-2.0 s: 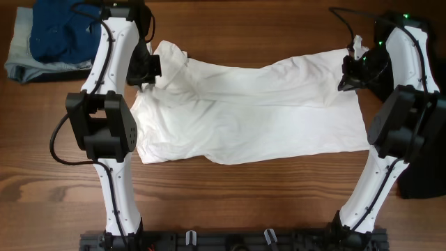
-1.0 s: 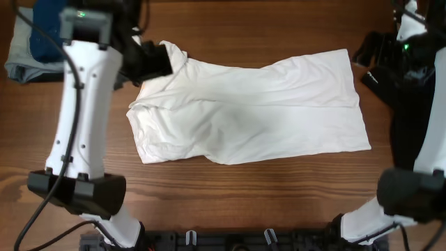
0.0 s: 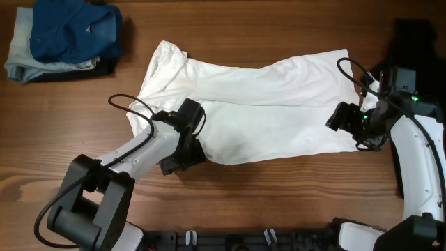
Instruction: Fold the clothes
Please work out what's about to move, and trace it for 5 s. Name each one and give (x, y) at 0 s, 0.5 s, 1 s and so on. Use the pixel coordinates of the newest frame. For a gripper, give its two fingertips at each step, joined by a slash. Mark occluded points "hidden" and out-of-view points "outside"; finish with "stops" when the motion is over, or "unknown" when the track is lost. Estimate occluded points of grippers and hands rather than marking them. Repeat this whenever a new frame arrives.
robot's left gripper: (173, 169)/(196, 161) (170, 157)/(186, 151) (175, 151)/(175, 151) (171, 143)/(171, 143) (173, 112)/(176, 111) (152, 116)/(166, 111) (164, 150)/(177, 144) (162, 148)/(174, 142) (162, 147)/(174, 142) (168, 138)/(169, 138) (158, 133)/(158, 133)
robot's right gripper: (329, 124)/(355, 137) (327, 134)/(352, 148) (327, 128)/(352, 142) (327, 126)/(350, 139) (325, 125)/(348, 138) stops

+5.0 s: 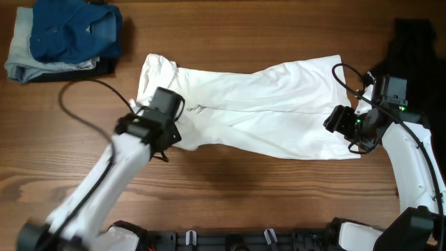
white t-shirt with black print: (246, 109) (243, 110) (242, 109) (242, 108) (240, 110) (237, 109) (233, 107) (230, 104) stops
robot's left gripper: (159, 136)/(159, 136) (147, 128)/(147, 128) (135, 129)/(135, 129) (135, 128)/(135, 128) (135, 133)/(135, 133) (136, 144)/(137, 144) (151, 100)/(151, 100) (156, 92)/(156, 92) (143, 90)/(143, 90) (131, 96)/(159, 80) (123, 109)/(155, 94)
robot's right gripper: (326, 123)/(348, 135) (331, 130)/(353, 143) (335, 147)/(355, 160) (340, 154)/(340, 155) (342, 150)/(342, 151) (355, 137)/(355, 137) (354, 116)/(354, 116) (352, 95)/(352, 95) (347, 96)/(347, 96) (331, 93)/(359, 105) (334, 95)/(364, 102)

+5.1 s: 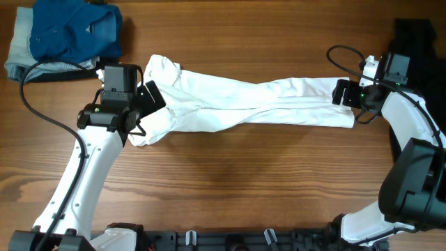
white t-shirt with black print: (229, 104) (229, 104) (229, 104) (232, 104) (243, 103) (227, 103) (221, 103) stops
robot's left gripper: (122, 110)/(154, 95) (121, 112)/(153, 96) (120, 115)/(153, 99) (112, 117)/(144, 100) (110, 120)/(142, 104) (110, 120)/(142, 104) (110, 120)/(142, 104) (110, 120)/(143, 104) (139, 105)/(168, 99) (151, 104)/(176, 105) (160, 100)/(182, 101)
robot's right gripper: (334, 93)/(365, 100) (332, 100)/(357, 104) (339, 106)/(344, 107) (354, 104)/(355, 104) (349, 92)/(350, 92) (296, 88)/(297, 88) (264, 87)/(265, 86) (240, 86)/(267, 85) (266, 74)/(296, 71) stops

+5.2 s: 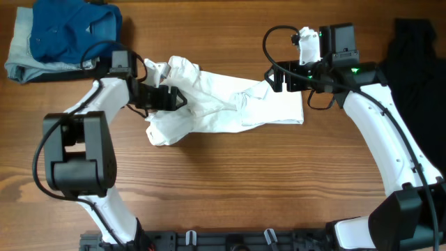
white t-shirt with black print: (218, 103) (208, 108) (198, 108) (188, 105) (200, 103) (213, 102) (225, 100) (228, 97) stops
robot's left gripper: (168, 102)/(186, 103) (178, 106)/(178, 106) (145, 115)/(146, 115) (141, 94)/(142, 94) (185, 89)/(185, 89) (223, 79)/(224, 79) (227, 82)/(228, 82) (228, 77)/(260, 77) (146, 47)/(179, 32) (119, 66)/(152, 48) (120, 69)/(153, 52)
robot's right gripper: (266, 76)/(297, 72) (267, 76)/(297, 72) (271, 82)/(274, 82) (255, 104)/(256, 104) (253, 106)/(253, 106) (253, 106)/(253, 106) (270, 65)/(270, 65) (324, 35)/(324, 35) (291, 55)/(294, 56) (232, 92)/(247, 92) (249, 104)/(249, 104)

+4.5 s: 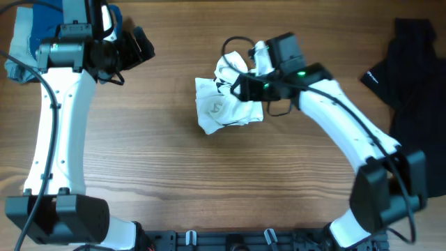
white t-shirt with black print: (229, 96) (229, 96) (239, 99) (246, 100) stops
robot's right gripper: (232, 92)/(247, 92) (249, 104)/(249, 104) (283, 114)/(303, 119) (269, 90)/(289, 90) (243, 90)/(257, 86) (254, 91)/(260, 90) (261, 91)/(262, 91) (284, 81)/(307, 81) (253, 84)/(268, 80) (247, 98)/(263, 94) (262, 95)/(263, 95)

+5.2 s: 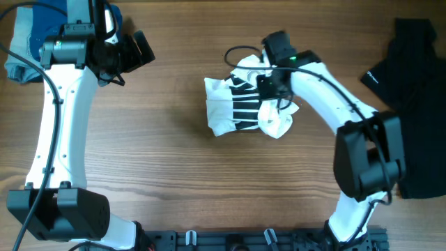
white t-shirt with black print: (249, 99) (249, 99) (249, 100) (244, 97) (207, 77) (152, 43) (151, 42) (151, 42) (151, 44) (151, 53) (151, 59)
robot's left gripper: (118, 69)/(151, 53) (118, 70)/(151, 53) (193, 70)/(223, 70) (222, 92)/(246, 111) (176, 68)/(199, 87) (128, 24)/(149, 45) (184, 39)/(212, 49) (145, 12)/outside (150, 26)/(176, 11) (156, 44)/(182, 32) (155, 66)/(185, 66)
robot's right gripper: (267, 92)/(269, 92) (278, 86)/(293, 86) (301, 71)/(321, 76) (311, 73)/(331, 80) (309, 74)/(331, 81) (306, 74)/(327, 80) (306, 74)/(327, 80) (298, 75)/(320, 80) (293, 77)/(315, 81) stops

